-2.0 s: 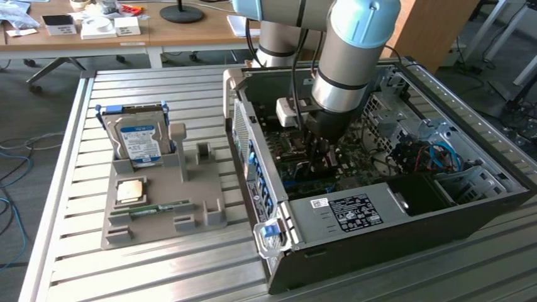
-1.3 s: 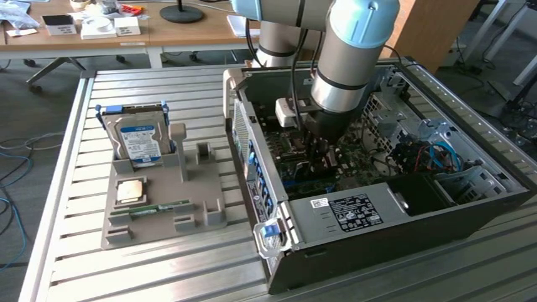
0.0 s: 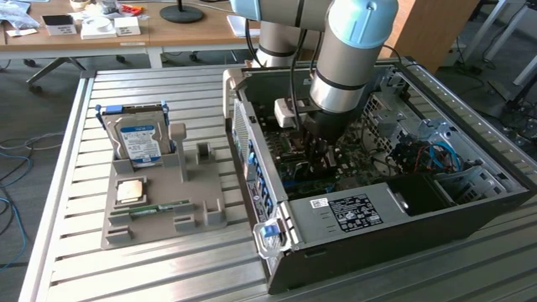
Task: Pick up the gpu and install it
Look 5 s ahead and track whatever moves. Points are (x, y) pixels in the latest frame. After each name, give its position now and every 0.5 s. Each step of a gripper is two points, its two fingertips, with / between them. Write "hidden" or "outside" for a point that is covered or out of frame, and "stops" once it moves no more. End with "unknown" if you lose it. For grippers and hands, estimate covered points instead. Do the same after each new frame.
gripper: (307, 166)/(309, 173) (307, 166)/(309, 173) (307, 166)/(309, 173) (306, 163)/(311, 176) (304, 159)/(312, 179) (304, 158)/(313, 179) (304, 158)/(313, 179) (305, 155)/(314, 176) (306, 152)/(315, 173) (307, 148)/(316, 169) (308, 145)/(317, 167)

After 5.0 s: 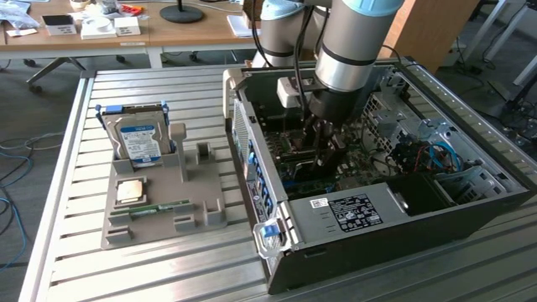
gripper: (308, 145)/(317, 167) (309, 142)/(319, 164) (310, 138)/(320, 160) (311, 134)/(322, 156) (312, 131)/(323, 153) (313, 129)/(324, 151) (314, 127)/(325, 149) (314, 127)/(325, 148) (314, 127)/(325, 148) (314, 125)/(325, 147) (315, 122)/(327, 143)

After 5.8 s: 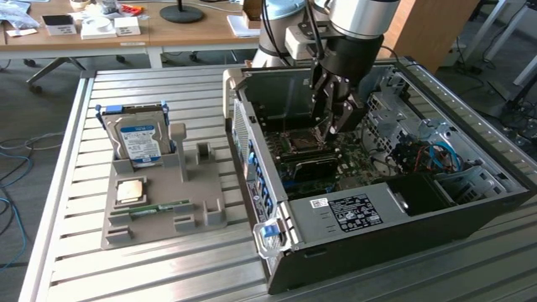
gripper: (316, 116)/(329, 138) (317, 116)/(329, 138) (317, 116)/(329, 138) (317, 117)/(328, 138) (318, 122)/(326, 135) (322, 128)/(322, 128) stops

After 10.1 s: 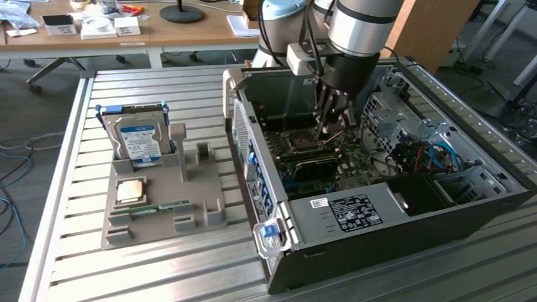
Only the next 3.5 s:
gripper: (322, 136)/(322, 137) (321, 138)/(321, 139) (320, 141)/(320, 141) (318, 144)/(319, 144) (316, 146)/(316, 146) (314, 148)/(314, 148) stops

